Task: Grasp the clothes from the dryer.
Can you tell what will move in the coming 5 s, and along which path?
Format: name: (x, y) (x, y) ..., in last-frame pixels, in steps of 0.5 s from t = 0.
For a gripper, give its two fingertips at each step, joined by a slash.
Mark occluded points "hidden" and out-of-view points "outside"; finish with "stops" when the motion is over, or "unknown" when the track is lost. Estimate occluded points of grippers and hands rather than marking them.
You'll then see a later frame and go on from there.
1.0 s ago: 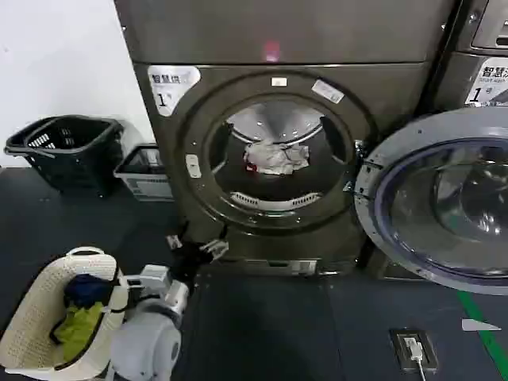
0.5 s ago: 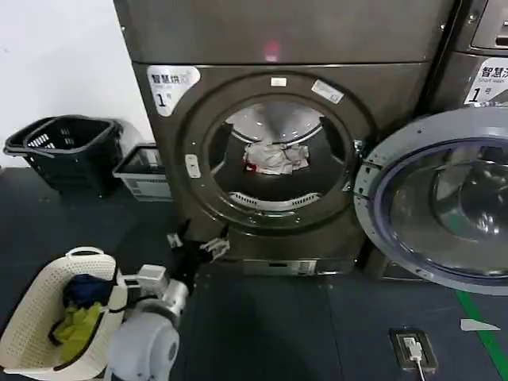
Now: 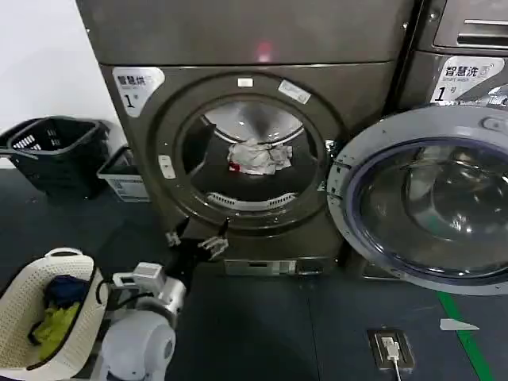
light grey clothes: (260, 158) (250, 158) (241, 158) (238, 159) (239, 162) (237, 170) (236, 179) (234, 192) (232, 204) (229, 217) hidden

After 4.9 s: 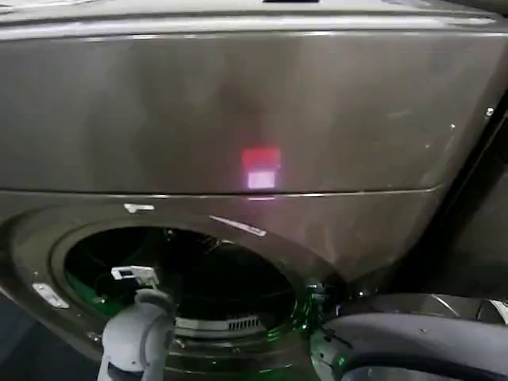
black robot gripper: (182, 215)/(221, 218) (196, 194)/(229, 198) (197, 190)/(228, 194) (199, 189)/(228, 193) (200, 201)/(228, 204) (202, 208)/(226, 211) (206, 202)/(221, 204) (210, 195)/(217, 196) (214, 189)/(219, 190) (221, 198)/(225, 199) (218, 203)/(223, 204)

